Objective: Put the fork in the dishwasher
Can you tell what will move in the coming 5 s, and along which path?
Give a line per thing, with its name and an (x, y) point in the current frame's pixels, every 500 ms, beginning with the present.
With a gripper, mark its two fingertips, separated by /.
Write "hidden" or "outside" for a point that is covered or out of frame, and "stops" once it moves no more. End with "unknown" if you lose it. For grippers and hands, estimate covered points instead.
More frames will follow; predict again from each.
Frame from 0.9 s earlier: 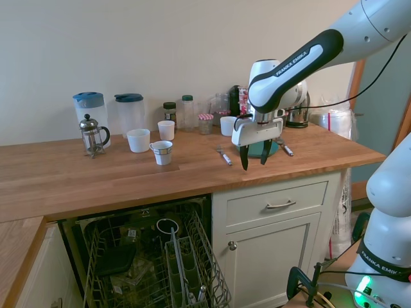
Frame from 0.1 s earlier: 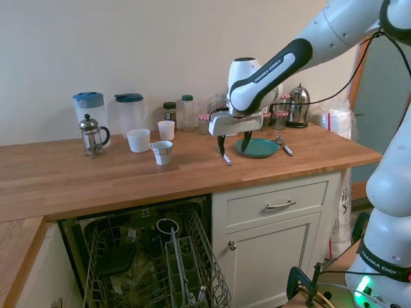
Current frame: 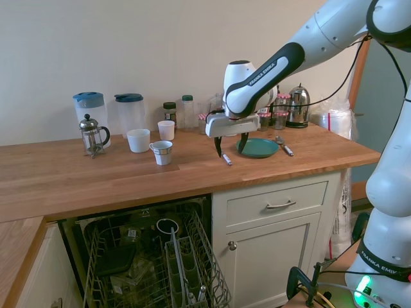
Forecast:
fork with white patterned handle: (224, 156) (224, 156) (224, 156) (224, 156) (225, 156) (224, 154) (223, 153) (221, 160) (217, 182) (213, 204) (205, 216)
robot gripper: (220, 157)/(240, 154) (217, 162)/(237, 159) (217, 162)/(236, 160) (221, 162)/(231, 161) (226, 162)/(230, 161) (227, 155)/(231, 153) (227, 150)/(230, 148) (224, 154)/(227, 152) (220, 175)/(223, 171) (215, 196)/(219, 191) (206, 209)/(209, 204)

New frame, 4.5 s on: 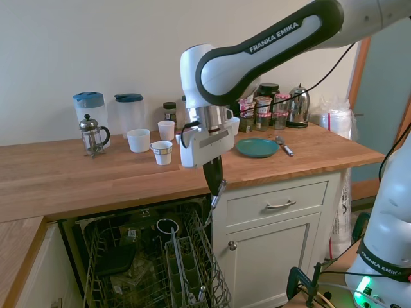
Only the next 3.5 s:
fork with white patterned handle: (213, 206) (205, 217) (197, 228) (191, 236) (188, 241) (185, 246) (183, 249) (185, 252)
robot gripper: (215, 197)/(218, 193) (205, 210)/(208, 205) (195, 223)/(199, 218) (187, 233)/(191, 228) (184, 238)/(187, 233) (181, 243)/(184, 238) (178, 244)/(182, 239) (178, 244)/(185, 235)

